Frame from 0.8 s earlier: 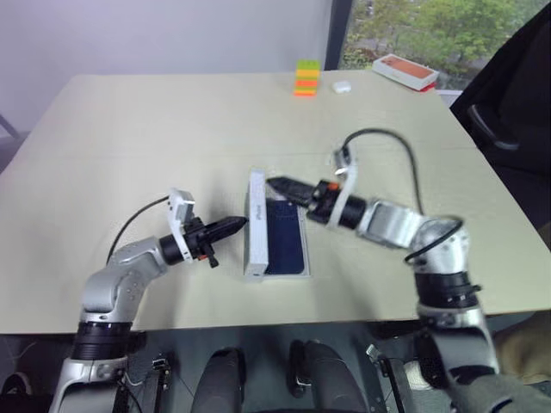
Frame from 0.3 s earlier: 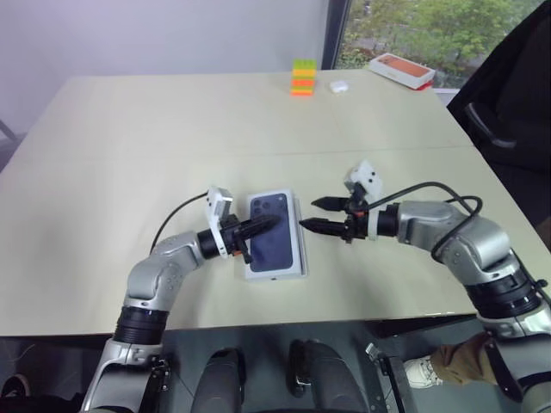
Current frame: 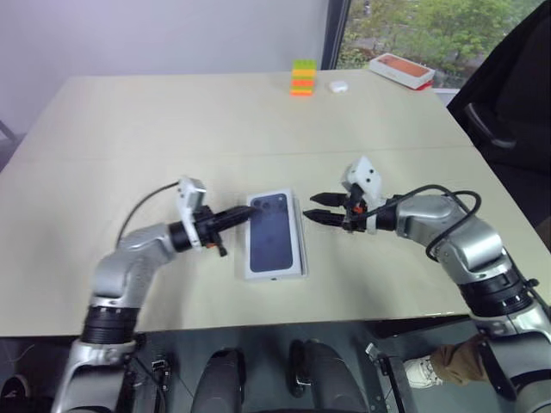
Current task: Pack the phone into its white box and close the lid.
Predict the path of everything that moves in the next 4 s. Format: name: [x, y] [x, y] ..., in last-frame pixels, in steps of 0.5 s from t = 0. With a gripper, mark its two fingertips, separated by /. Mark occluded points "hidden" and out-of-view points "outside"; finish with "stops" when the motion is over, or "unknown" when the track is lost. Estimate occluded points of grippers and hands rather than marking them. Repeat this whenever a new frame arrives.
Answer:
white box lid with phone picture: [272, 234] [274, 234] [278, 234] [284, 235] [286, 237] stops
left gripper: [256, 208]/[257, 211] [249, 231]/[249, 233] [249, 241]/[249, 243] [257, 238]/[257, 240] [264, 228]/[264, 230] [276, 204]/[277, 206] [274, 250]/[274, 253] [207, 206]/[218, 221] [156, 211]/[175, 231]
right gripper: [309, 198]/[302, 213] [304, 211]/[302, 218] [303, 220]/[303, 222] [307, 224]/[307, 226] [305, 215]/[305, 216] [294, 193]/[294, 195] [307, 258]/[306, 261] [332, 200]/[325, 225] [369, 189]/[358, 221]

